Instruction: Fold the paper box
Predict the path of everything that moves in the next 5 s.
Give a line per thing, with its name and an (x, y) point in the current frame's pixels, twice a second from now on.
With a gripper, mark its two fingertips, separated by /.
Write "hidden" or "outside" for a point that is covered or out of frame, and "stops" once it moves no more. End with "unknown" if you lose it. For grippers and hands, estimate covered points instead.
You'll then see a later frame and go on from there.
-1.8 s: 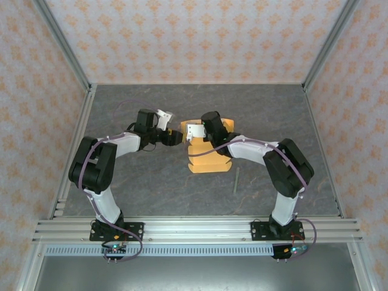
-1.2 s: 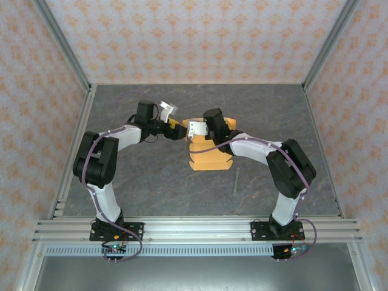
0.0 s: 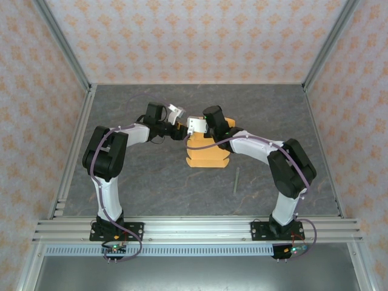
robot's right gripper: (206, 118)/(206, 118) (206, 116)/(206, 116) (204, 117)/(204, 117) (205, 117)/(205, 117) (204, 116)/(204, 116) (204, 116)/(204, 116) (203, 116)/(203, 116) (204, 115)/(204, 115) (207, 119)/(208, 115) (208, 115)/(209, 115) (210, 116)/(212, 108)

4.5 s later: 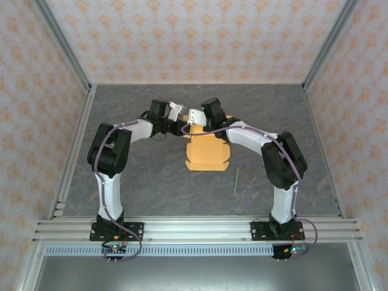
robot's right gripper: (208, 115)/(209, 115) (210, 116)/(212, 108) (216, 115)/(219, 104) (215, 123)/(217, 114) (216, 117)/(216, 115) (216, 119)/(216, 116) (216, 119)/(216, 119) (217, 114)/(217, 114) stops

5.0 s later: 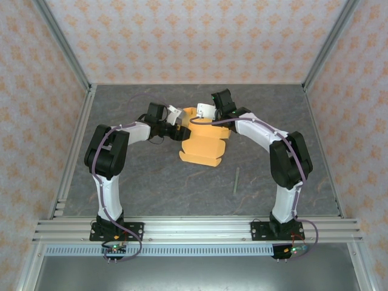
robot's left gripper: (184, 130)/(191, 134) (174, 129)/(184, 132) (182, 119)/(189, 124) (184, 122)/(190, 126) (188, 123)/(193, 127) (187, 121)/(193, 124) (187, 123)/(193, 127) (187, 125)/(194, 128) (187, 123)/(193, 126) (188, 124)/(194, 128) (182, 124)/(191, 129)

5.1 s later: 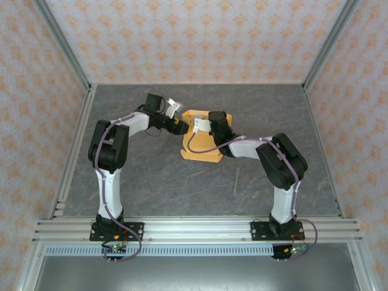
orange paper box: (205, 135) (205, 135) (205, 135) (205, 135) (205, 135) (204, 135) (203, 134) (201, 134) (199, 134) stops
robot's left gripper: (182, 124)/(190, 129) (179, 126)/(185, 128) (183, 122)/(187, 124) (187, 122)/(191, 124) (187, 121)/(192, 123) (189, 121)/(194, 123) (189, 119)/(193, 120) (187, 118)/(191, 119) (184, 118)/(187, 119) (183, 117)/(187, 117) (179, 120)/(187, 120)

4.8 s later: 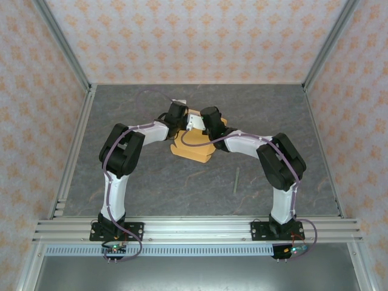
orange paper box: (198, 135) (196, 135) (195, 135) (197, 136) (196, 135) (190, 133) (186, 135) stops
robot's left gripper: (181, 119)/(187, 119) (179, 119)/(188, 120) (182, 119)/(187, 119) (185, 119)/(186, 119) (185, 119)/(185, 120) (176, 117)/(177, 117) (170, 122)/(171, 122) stops
robot's right gripper: (208, 115)/(208, 115) (208, 114)/(208, 114) (207, 115)/(207, 115) (207, 115)/(207, 115) (207, 115)/(207, 114) (204, 120)/(209, 110) (196, 109)/(210, 105) (189, 113)/(200, 115) (191, 114)/(202, 116) (193, 115)/(198, 117) (198, 118)/(210, 122)

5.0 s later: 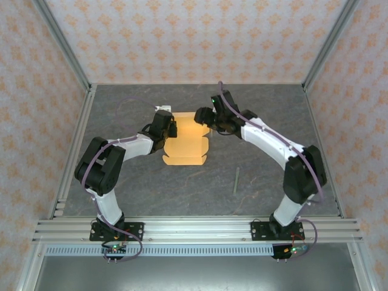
robot's right gripper: (197, 117)/(209, 121) (194, 138)/(207, 139) (197, 132)/(209, 133) (196, 128)/(204, 128) (195, 130)/(201, 130) (196, 133)/(204, 132) (215, 119)/(227, 117) (204, 123)/(212, 121) (201, 123)/(208, 120) (196, 127)/(202, 123) (198, 124)/(204, 121)

